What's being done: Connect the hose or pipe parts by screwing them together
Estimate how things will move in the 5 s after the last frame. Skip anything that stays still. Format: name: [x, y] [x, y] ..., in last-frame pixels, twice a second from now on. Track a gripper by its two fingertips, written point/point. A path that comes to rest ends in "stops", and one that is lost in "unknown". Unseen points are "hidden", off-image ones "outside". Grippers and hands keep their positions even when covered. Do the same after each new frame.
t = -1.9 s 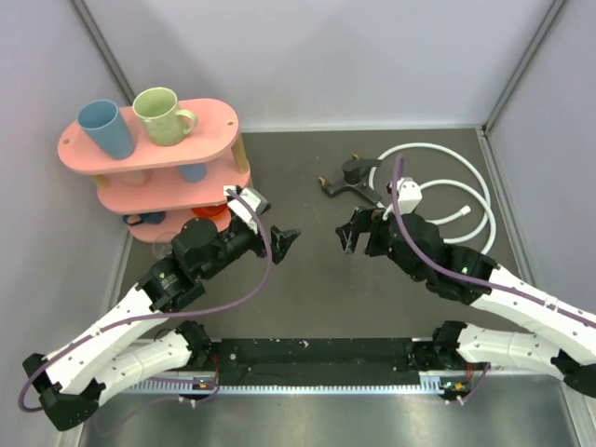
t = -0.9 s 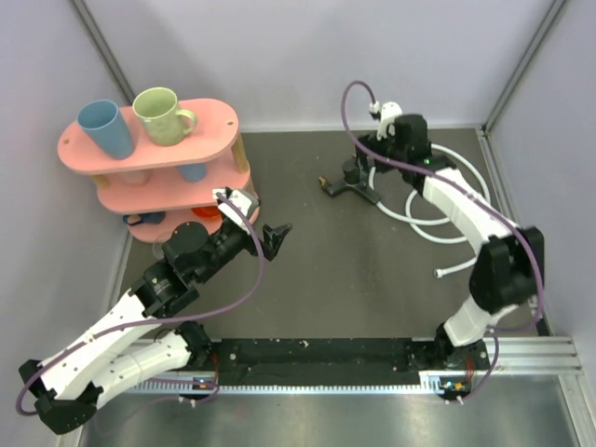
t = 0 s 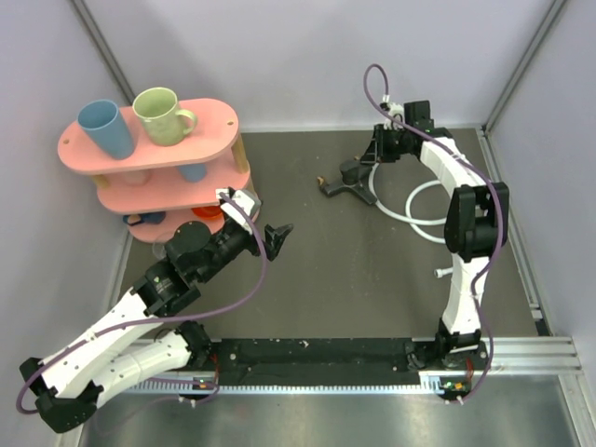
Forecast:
dark grey faucet with brass fittings: [350, 180] [337, 214] [325, 245] [322, 252] [322, 252] [317, 265] [311, 273] [311, 275] [312, 276] [311, 277] [303, 277]
robot's left gripper: [263, 203]/[291, 225] [263, 203]/[291, 225] [263, 202]/[291, 224] [262, 203]/[291, 223] [259, 228]/[286, 238] [278, 245]/[299, 249] [306, 260]/[314, 263] [304, 279]/[305, 280] [294, 271]/[299, 273] [280, 263]/[295, 266] [270, 270]/[284, 271]
robot's right gripper: [360, 163]/[363, 163] [354, 192]/[355, 192] [336, 230]/[341, 234] [345, 203]/[360, 203] [337, 227]/[353, 229] [349, 260]/[361, 266] [337, 256]/[351, 264] [343, 256]/[357, 261] [331, 265]/[346, 263] [319, 282]/[332, 269] [304, 283]/[316, 270]

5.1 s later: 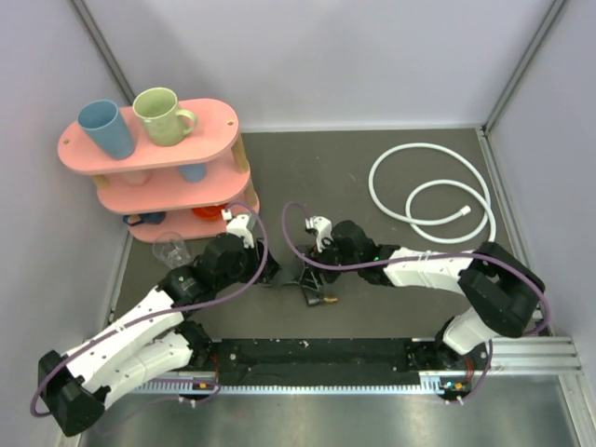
dark grey faucet with brass fittings: [301, 277] [290, 248] [286, 243] [284, 243] [283, 246] [282, 249] stops
robot's left gripper: [264, 265]/[279, 266] [252, 258]/[266, 258] [254, 265]/[267, 264] [265, 276]/[278, 271] [268, 282]/[276, 273] [270, 287]/[279, 275] [270, 287]/[277, 274] [271, 288]/[278, 275] [272, 287]/[279, 273] [273, 289]/[279, 275] [278, 290]/[284, 276]
robot's right gripper: [300, 281]/[311, 271] [287, 253]/[298, 253] [297, 252]/[312, 249] [304, 263]/[316, 258] [303, 280]/[313, 275] [295, 292]/[304, 286] [296, 283]/[305, 274] [294, 288]/[299, 281] [292, 289]/[292, 289] stops

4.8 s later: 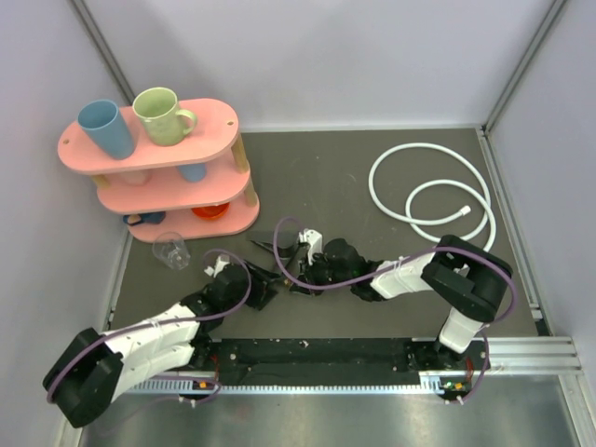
dark grey faucet with brass fittings: [280, 250] [280, 254] [279, 258] [278, 262] stops
robot's left gripper: [276, 291]/[281, 276] [281, 290]/[286, 277] [284, 289]/[286, 284] stops
robot's right gripper: [291, 287]/[291, 286] [291, 291]/[292, 291] [291, 286]/[296, 282] [307, 262]/[310, 261] [288, 252]/[291, 251] [330, 232]/[345, 232] [452, 198]/[465, 214] [458, 207]/[469, 223] [458, 206]/[468, 219] [459, 208]/[465, 216] [460, 207]/[462, 210]

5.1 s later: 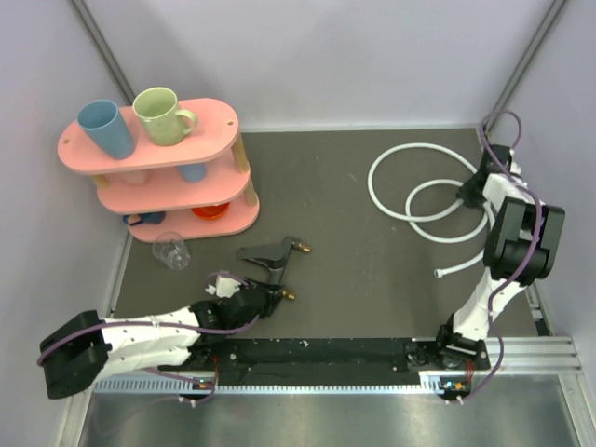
white coiled hose: [439, 202] [439, 194] [437, 204] [428, 217] [425, 220] [423, 221] stops
robot's right gripper: [459, 199]/[462, 202] [425, 115]/[430, 114] [349, 194]/[350, 189] [327, 286]/[327, 282] [314, 296]/[315, 292] [301, 295]/[302, 292] stops

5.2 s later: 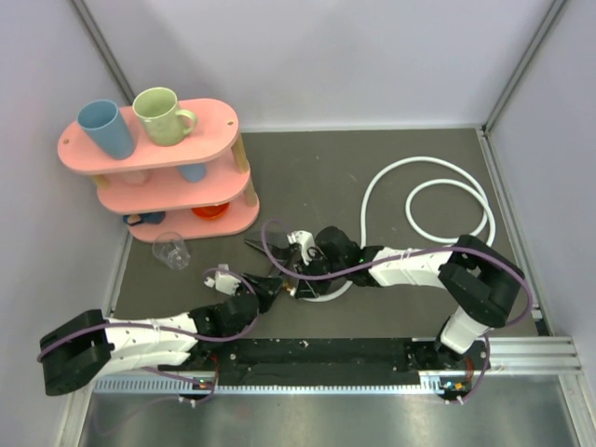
robot's left gripper: [281, 284]/[284, 278] [283, 282]/[285, 277] [284, 282]/[286, 276] [284, 281]/[287, 276] [288, 283]/[290, 277] [290, 277]/[291, 272] [293, 277]/[294, 272] [292, 278]/[293, 273] [293, 280]/[295, 275] stops
robot's right gripper: [295, 295]/[297, 292] [296, 293]/[297, 291] [297, 293]/[298, 291] [297, 292]/[298, 291] [301, 292]/[301, 292] [301, 289]/[301, 289] [305, 287]/[305, 287] [305, 287]/[306, 287] [304, 286]/[306, 287] [305, 279]/[307, 281] [303, 256]/[310, 247]

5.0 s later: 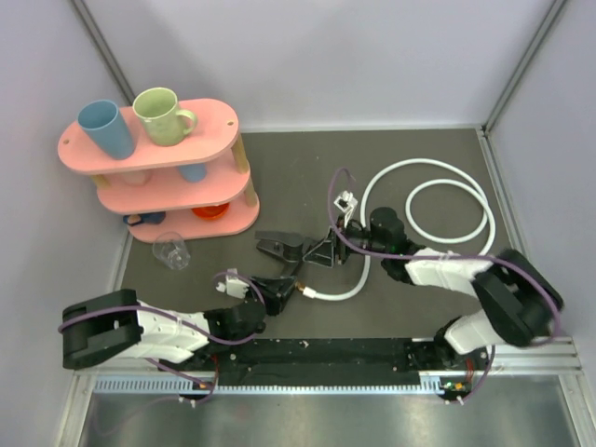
dark grey faucet with brass fittings: [290, 253] [290, 253] [290, 253] [290, 253] [290, 253] [294, 252] [299, 251] stops
robot's left gripper: [294, 283]/[295, 278] [295, 284]/[296, 278] [294, 283]/[295, 277] [295, 284]/[296, 278] [296, 282]/[297, 277] [302, 281]/[303, 276] [308, 282]/[309, 276] [309, 279]/[310, 274] [311, 289]/[313, 285] [310, 282]/[311, 277] [307, 279]/[309, 274]
robot's right gripper: [303, 257]/[309, 250] [314, 298]/[320, 272] [314, 304]/[316, 279] [305, 290]/[307, 280] [306, 287]/[307, 283] [310, 289]/[311, 286] [314, 291]/[315, 289] [314, 288]/[315, 287] [319, 268]/[328, 261] [322, 298]/[329, 276] [318, 302]/[323, 279]

